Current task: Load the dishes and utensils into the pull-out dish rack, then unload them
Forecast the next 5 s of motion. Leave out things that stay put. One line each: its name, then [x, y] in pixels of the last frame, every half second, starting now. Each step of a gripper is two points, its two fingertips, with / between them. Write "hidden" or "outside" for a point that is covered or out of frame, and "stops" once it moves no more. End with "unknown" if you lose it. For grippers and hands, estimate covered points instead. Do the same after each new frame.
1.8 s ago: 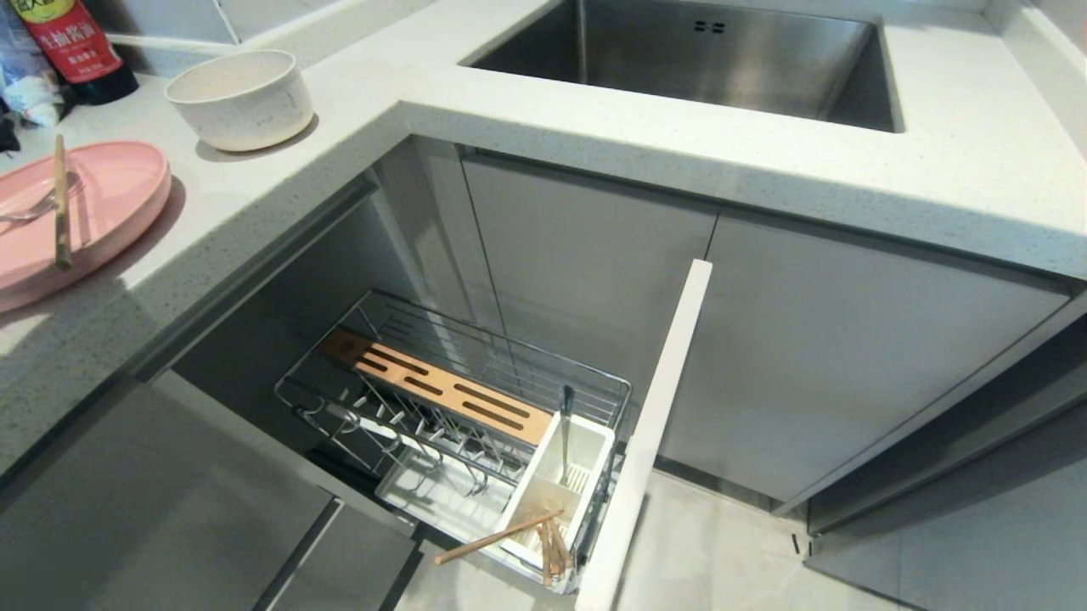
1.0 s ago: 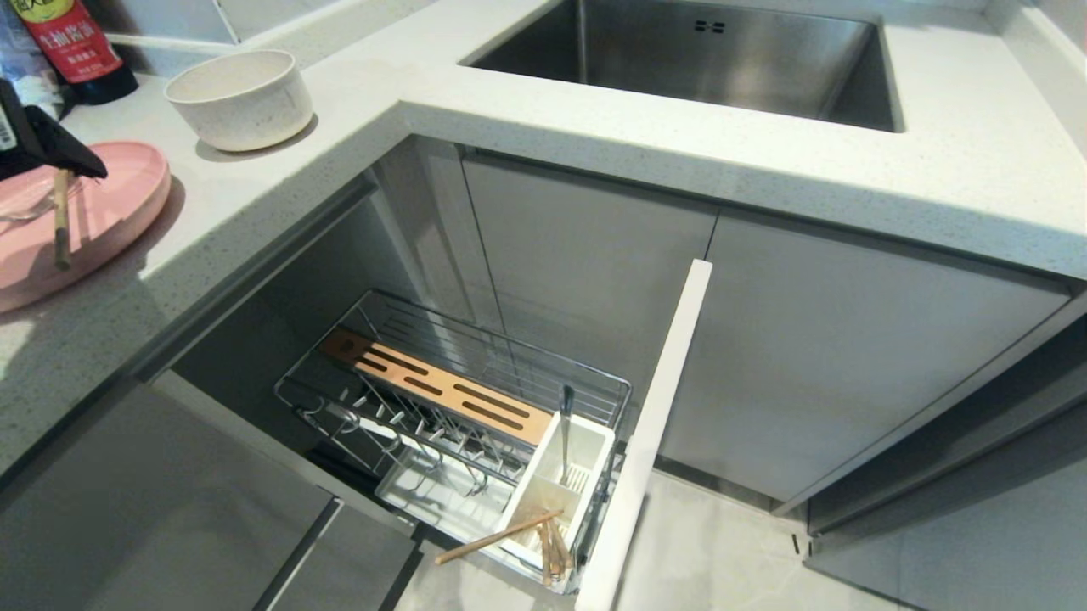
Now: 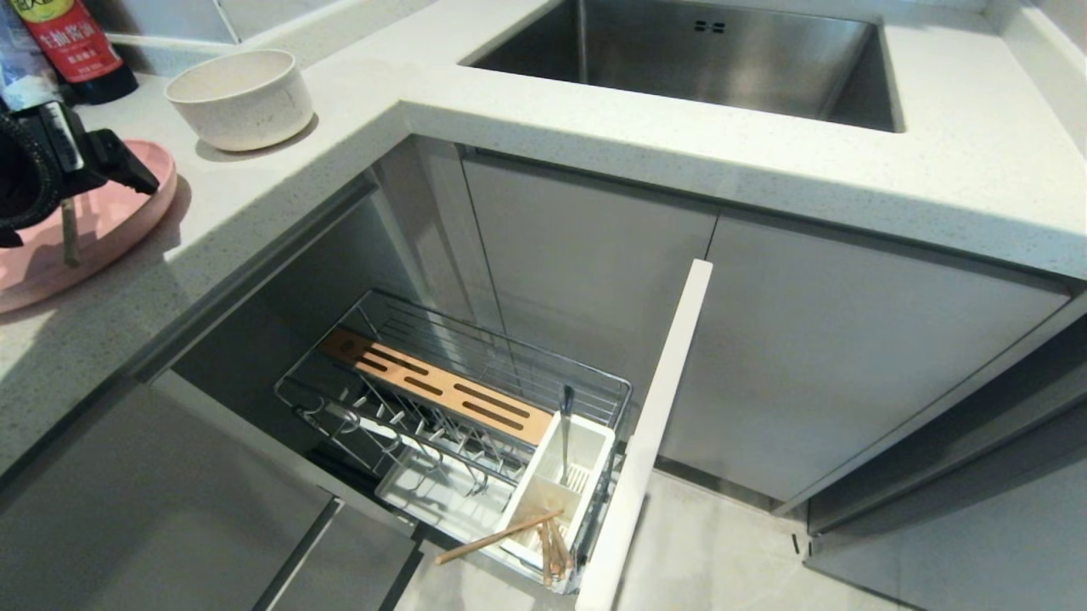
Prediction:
wooden chopstick: [68, 199] [69, 199] [70, 199] [69, 199] [65, 200] [84, 173] [103, 146] [208, 294] [316, 454] [353, 520] [380, 549]
robot's left gripper: outside/[159, 193] outside/[156, 193] outside/[159, 192] [65, 214]/[99, 206] [70, 205]/[79, 202] outside [117, 117]/[123, 112] [260, 361]/[268, 361] [345, 460]/[352, 462] [362, 535]/[368, 540] [380, 566]/[384, 571]

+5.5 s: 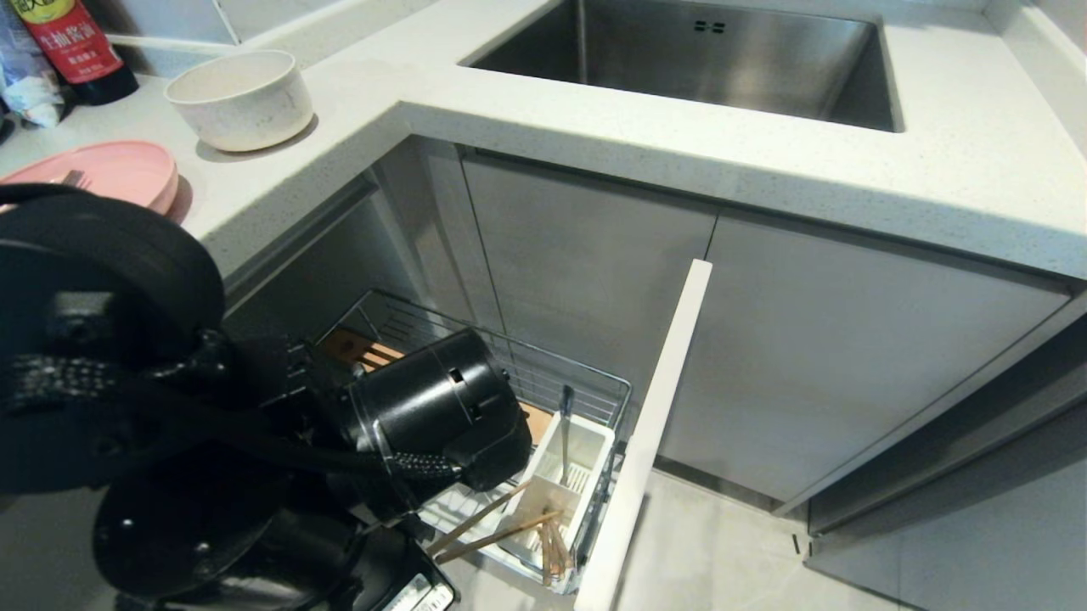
wooden chopstick: [404, 569] [439, 562] [473, 555] [502, 547] [521, 537] [533, 530] [535, 527] [536, 522] [533, 514] stops
robot's left gripper: [401, 583]/[405, 588] [429, 591]/[433, 597] [451, 593]/[455, 599] [469, 589]/[472, 594] [486, 584]/[490, 589] [489, 584]/[493, 589] [496, 583]/[500, 587] [476, 558]/outside [461, 533]/[528, 609] [446, 505]/[451, 509] [334, 348]/[336, 349]

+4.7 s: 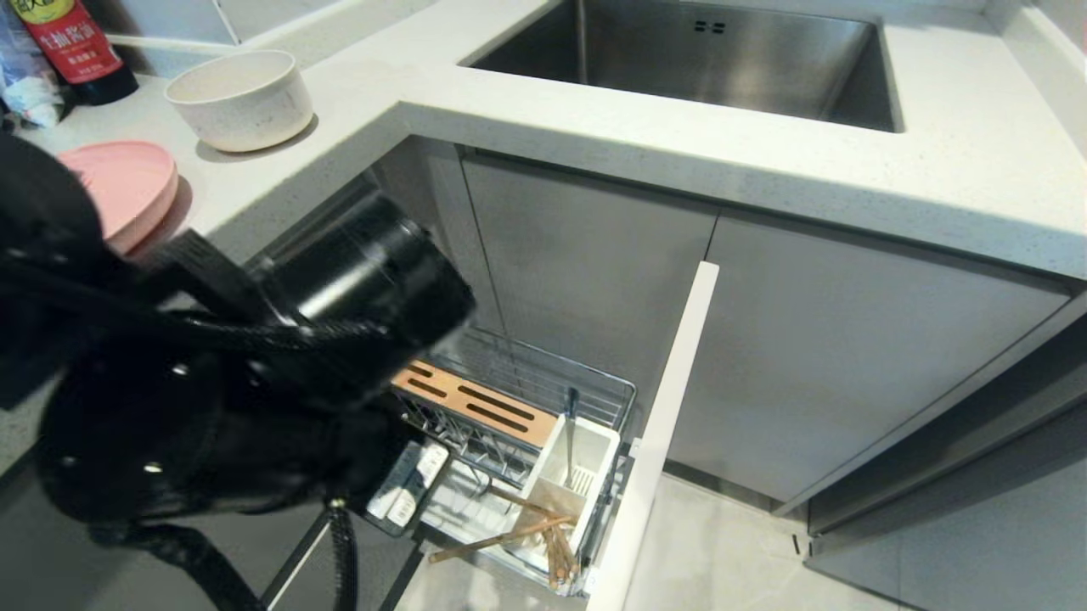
robot's left gripper: [406, 456]/[408, 457] [231, 218]/[233, 218] outside outside outside outside outside outside outside outside/[9, 231] outside/[21, 241]

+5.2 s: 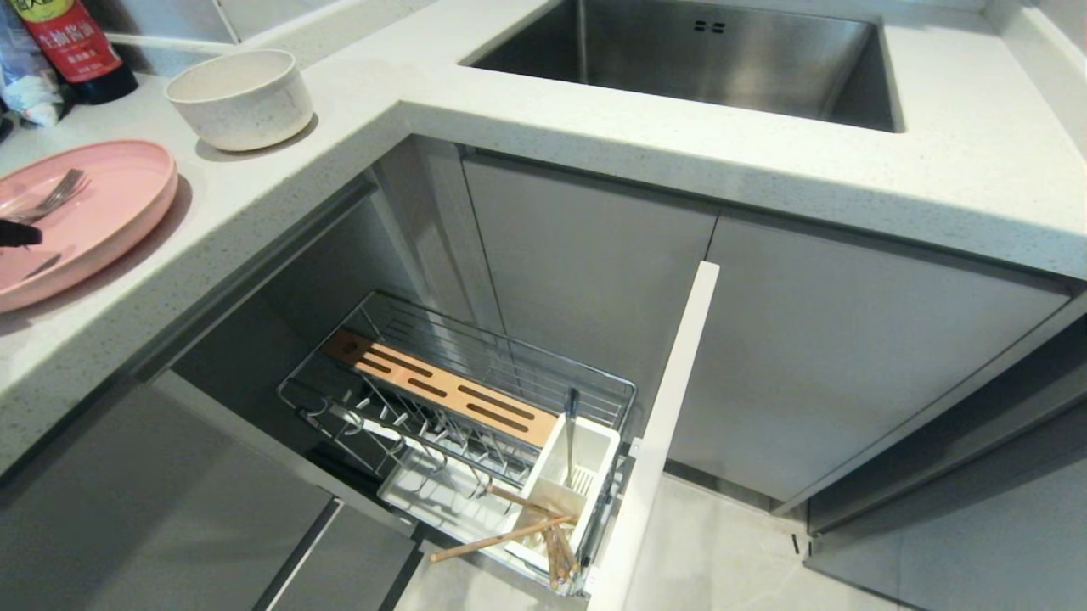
metal fork: [15, 216] [15, 216] [15, 216] [11, 210] [8, 205] [40, 214] [143, 251] [247, 287] [336, 331] [404, 388] [472, 444]
robot's left gripper: outside/[22, 242] outside/[30, 253] outside/[40, 253] outside/[11, 253] outside outside [2, 91]/[4, 88] [219, 153]/[220, 149] [429, 361]/[433, 360] [479, 445]/[483, 445] [508, 469]/[512, 469]

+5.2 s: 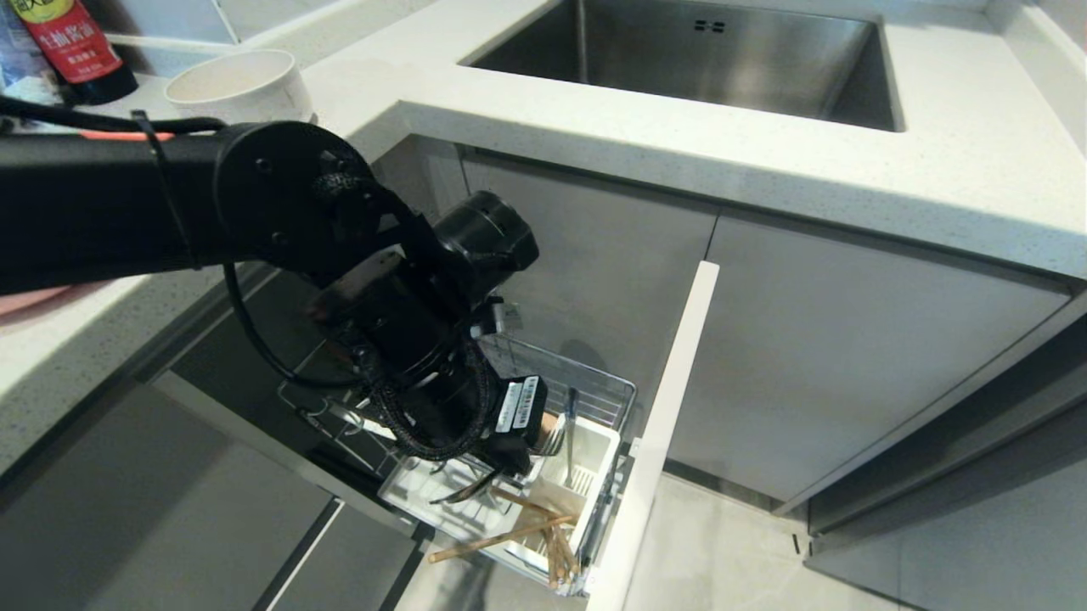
metal fork: [499, 467] [516, 475] [533, 484] [546, 485] stops
robot's left gripper: [519, 475]/[522, 475] [534, 490]/[538, 490] [549, 494]/[552, 494] [564, 489]/[567, 488] [568, 492]/[571, 492] [565, 489]/[568, 489] [552, 489]/[580, 488] [532, 483]/[601, 480] [517, 453]/[589, 446] [509, 391]/[510, 390] [351, 239]/[353, 239]

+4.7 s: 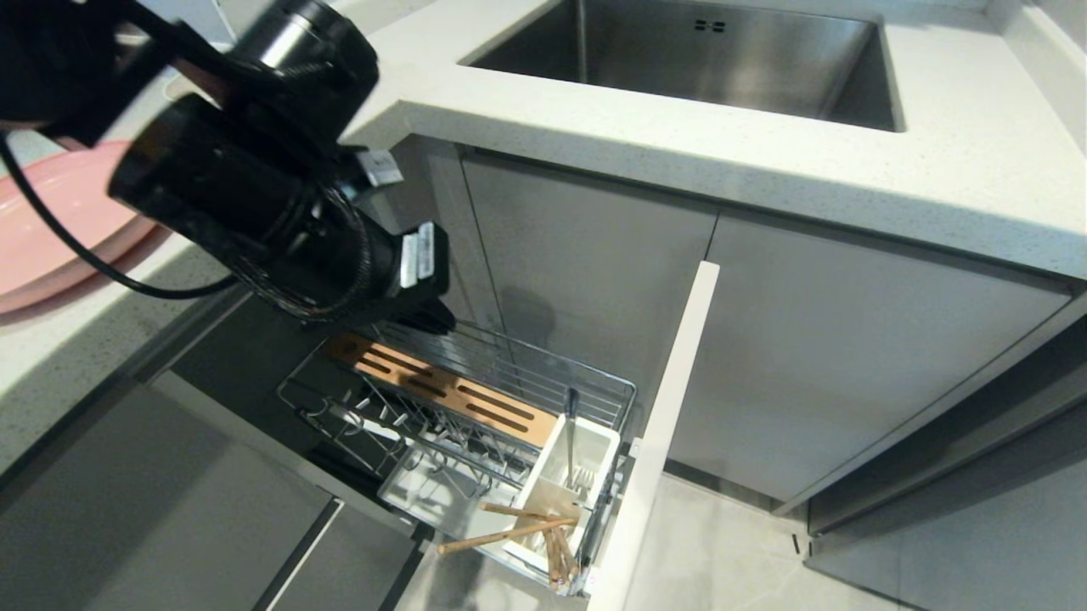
white speckled bowl: [241, 100] [241, 100] [241, 100] [241, 100] [241, 100] [241, 100] [234, 97] [221, 92] [223, 92] [202, 104] [190, 112]
pink plate: [53, 224] [53, 224] [53, 224] [53, 224] [53, 224] [53, 224] [53, 224] [51, 226] [49, 226] [40, 234] [34, 239]
robot's left gripper: [452, 331]/[454, 331] [208, 128]/[210, 126] outside [125, 21]/[132, 20] [152, 74]/[231, 70] [176, 74]/[275, 66] [205, 95]/[306, 88] [218, 106]/[319, 100] [239, 109]/[305, 105] [265, 104]/[269, 104] [207, 91]/[209, 91]

